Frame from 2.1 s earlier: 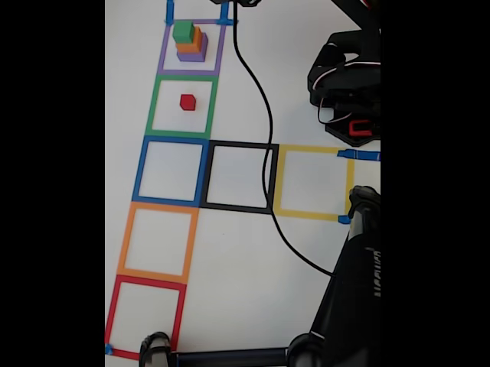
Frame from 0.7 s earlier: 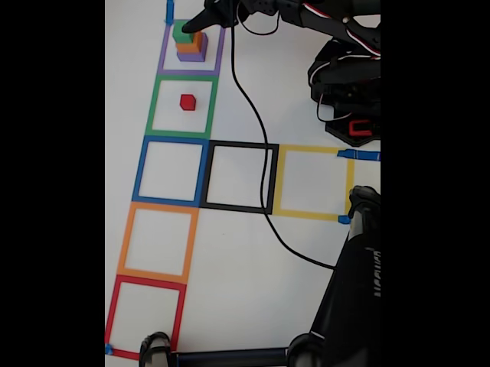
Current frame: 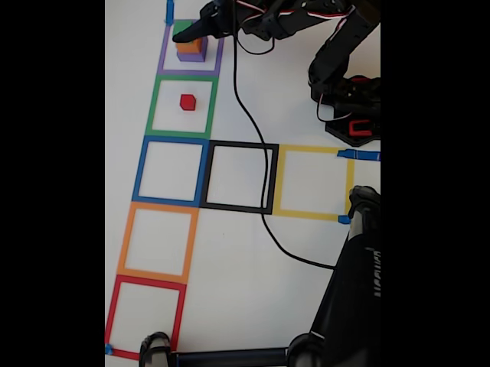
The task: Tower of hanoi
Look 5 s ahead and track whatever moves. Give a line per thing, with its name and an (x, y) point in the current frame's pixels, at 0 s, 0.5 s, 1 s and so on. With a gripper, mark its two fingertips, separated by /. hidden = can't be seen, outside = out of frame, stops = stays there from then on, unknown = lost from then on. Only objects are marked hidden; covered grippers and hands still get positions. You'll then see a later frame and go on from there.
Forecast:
green cube: (184, 32) (184, 32) (184, 32) (184, 32) (184, 32) (183, 32) (182, 31) (176, 27) (169, 13) (174, 21) (175, 42)
black robot gripper: (195, 0)/(173, 39) (193, 10)/(171, 55) (190, 14)/(171, 55) (188, 18)/(170, 56) (186, 21)/(170, 54) (185, 21)/(172, 47) (183, 21)/(173, 41) (177, 17)/(168, 38) (171, 6)/(164, 25) (175, 12)/(171, 37) (174, 30)/(173, 60)

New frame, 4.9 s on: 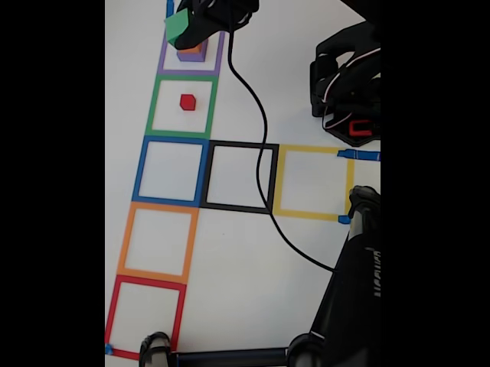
green cube: (178, 28) (171, 95) (175, 131) (176, 146) (176, 156) (177, 160) stops
black robot gripper: (178, 17)/(176, 46) (168, 83)/(170, 110) (169, 120)/(172, 144) (170, 136)/(174, 158) (169, 145)/(175, 170) (169, 148)/(178, 181) (168, 129)/(174, 158) (173, 89)/(173, 108) (206, 34)/(205, 51) (226, 18)/(222, 35) (206, 38)/(199, 68)

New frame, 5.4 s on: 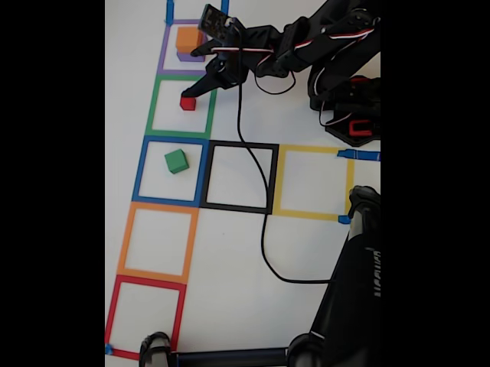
small red cube: (188, 102) (188, 102) (188, 102) (188, 102) (188, 102) (188, 102) (188, 101) (188, 100) (187, 99) (180, 97) (181, 91)
black robot gripper: (191, 54)/(181, 95) (189, 72)/(182, 111) (186, 85)/(182, 120) (186, 89)/(183, 121) (188, 90)/(184, 121) (188, 91)/(185, 118) (188, 92)/(185, 113) (188, 93)/(185, 110) (187, 92)/(184, 109) (181, 89)/(177, 107) (182, 82)/(180, 103)

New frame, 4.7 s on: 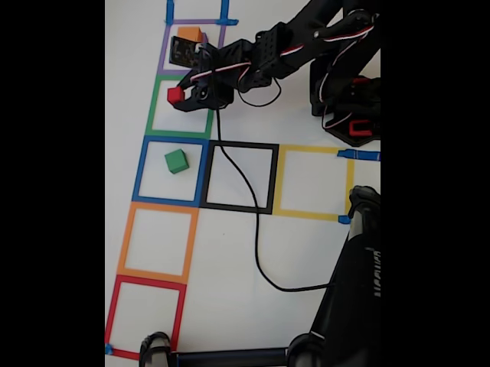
small red cube: (176, 96) (184, 89) (192, 82) (187, 109) (175, 141) (169, 151) (169, 154) (170, 156) stops
black robot gripper: (178, 87)/(174, 106) (185, 79)/(183, 101) (192, 71)/(193, 95) (185, 99)/(188, 121) (173, 132)/(175, 152) (167, 142)/(169, 162) (166, 144)/(169, 167) (166, 146)/(171, 171) (166, 148)/(173, 176) (170, 119)/(174, 141) (174, 82)/(175, 95)

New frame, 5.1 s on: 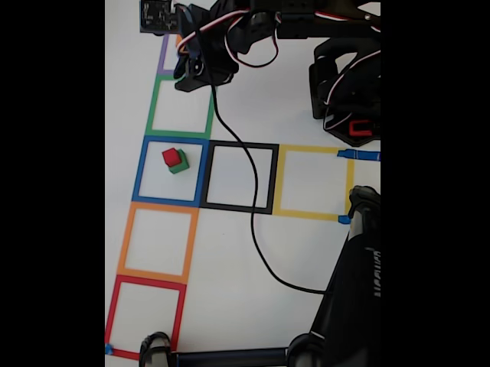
black robot gripper: (175, 75)/(175, 86) outside outside (211, 0)/(189, 27) (201, 0)/(178, 37) (199, 9)/(178, 48) (196, 17)/(177, 60) (194, 24)/(175, 68) (194, 25)/(175, 61) (194, 26)/(179, 51) (192, 24)/(178, 48)

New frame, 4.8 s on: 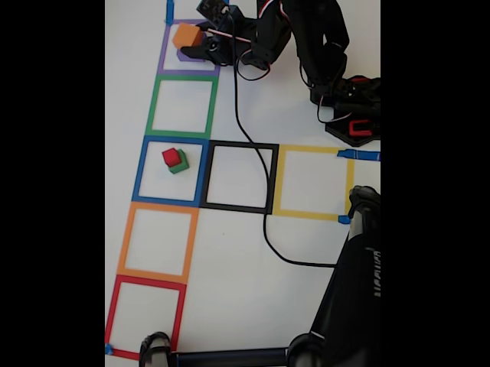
orange cube: (188, 37) (181, 32) (171, 15) (178, 19) (183, 34) (181, 81) (185, 89) (190, 98) stops
black robot gripper: (194, 26)/(180, 50) (187, 21)/(174, 45) (178, 5)/(168, 29) (186, 8)/(177, 35) (191, 21)/(184, 50) (186, 64)/(180, 95) (189, 74)/(184, 103) (192, 84)/(188, 111) (190, 84)/(187, 117) (183, 66)/(177, 90) (195, 50)/(194, 64)

